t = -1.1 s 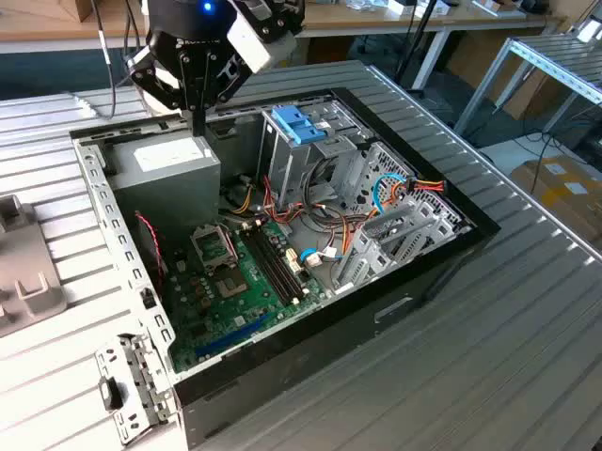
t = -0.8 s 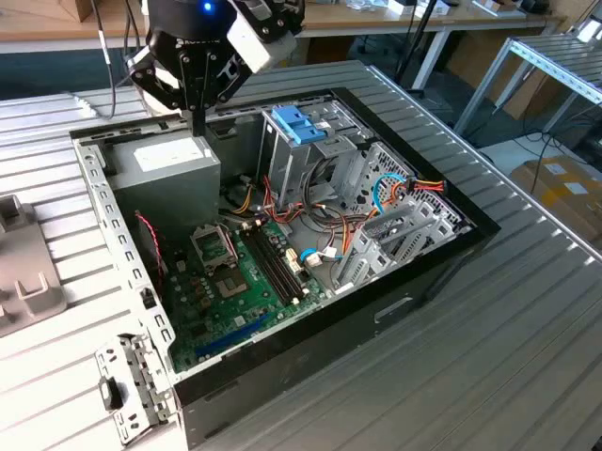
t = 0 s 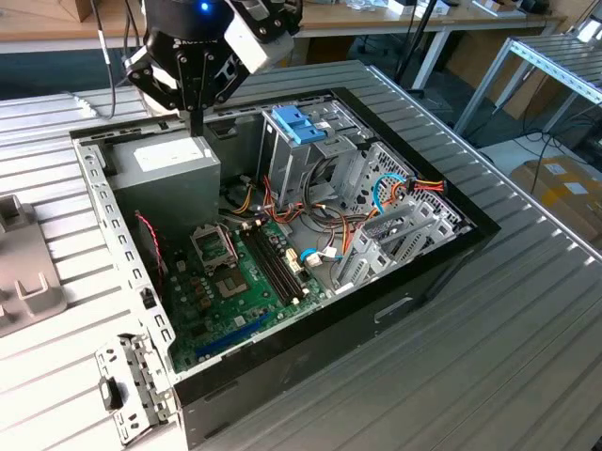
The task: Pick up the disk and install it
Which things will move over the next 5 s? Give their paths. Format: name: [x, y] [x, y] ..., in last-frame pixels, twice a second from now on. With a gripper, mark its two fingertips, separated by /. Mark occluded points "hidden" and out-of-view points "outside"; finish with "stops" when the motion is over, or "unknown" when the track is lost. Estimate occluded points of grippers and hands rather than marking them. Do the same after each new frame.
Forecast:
gripper: [198, 136]/[197, 136] [195, 136]/[195, 137] [192, 137]/[192, 137] [190, 138]/[189, 138] [187, 138]/[186, 138] [183, 139]/[182, 139] [180, 140]/[180, 140] [177, 140]/[176, 140] [174, 141]/[174, 141] [172, 141]/[171, 142] [168, 142]/[168, 142]

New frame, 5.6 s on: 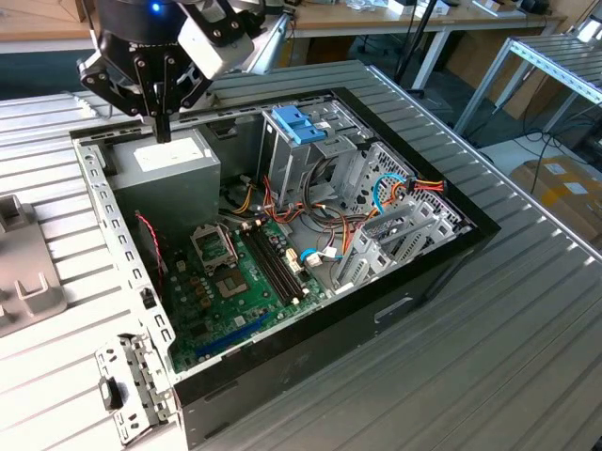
gripper: [165, 143]/[165, 143] [163, 143]/[162, 143] [159, 144]/[159, 144] [155, 145]/[155, 145] [152, 146]/[152, 146] [148, 146]/[148, 147] [146, 147]/[145, 147] [143, 148]/[142, 148] [138, 149]/[137, 149] [134, 150]/[133, 150] [130, 150]/[129, 151]

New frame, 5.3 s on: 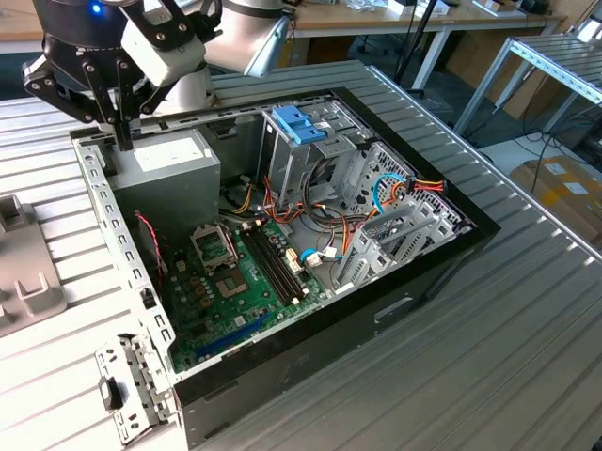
gripper: [127, 151]/[126, 151] [123, 152]/[122, 152] [119, 153]/[118, 153] [114, 154]/[113, 154] [110, 155]/[109, 155] [106, 155]/[106, 156] [102, 156]/[101, 157] [95, 158]/[94, 158] [90, 159]/[89, 159] [85, 160]/[84, 160] [79, 161]/[78, 161]

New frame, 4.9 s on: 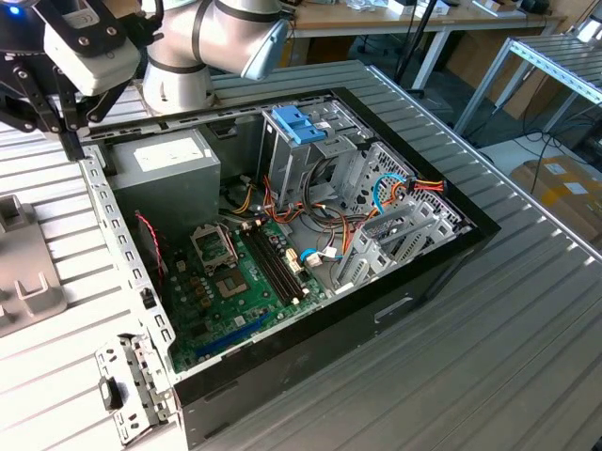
gripper: [80, 161]/[80, 161] [74, 162]/[74, 162] [69, 163]/[69, 164] [64, 165]/[63, 165] [55, 167]/[54, 167] [50, 168]/[49, 168] [45, 169]/[45, 169] [42, 170]/[41, 170] [35, 171]/[34, 171] [28, 173]/[27, 173] [20, 174]/[20, 174]

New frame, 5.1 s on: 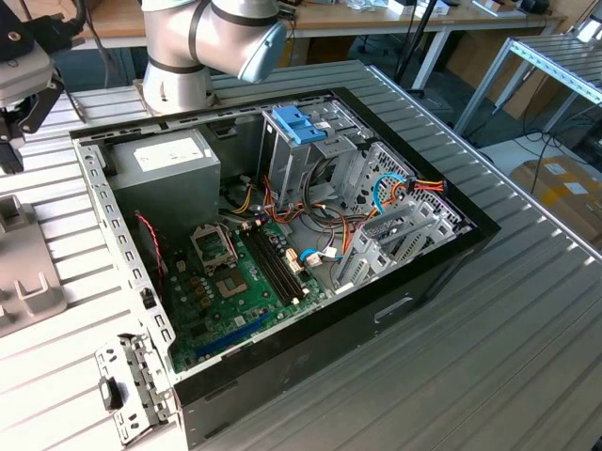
gripper: [19, 175]/[19, 175] [13, 176]/[12, 176] [4, 178]/[4, 178] outside outside outside outside outside outside outside outside

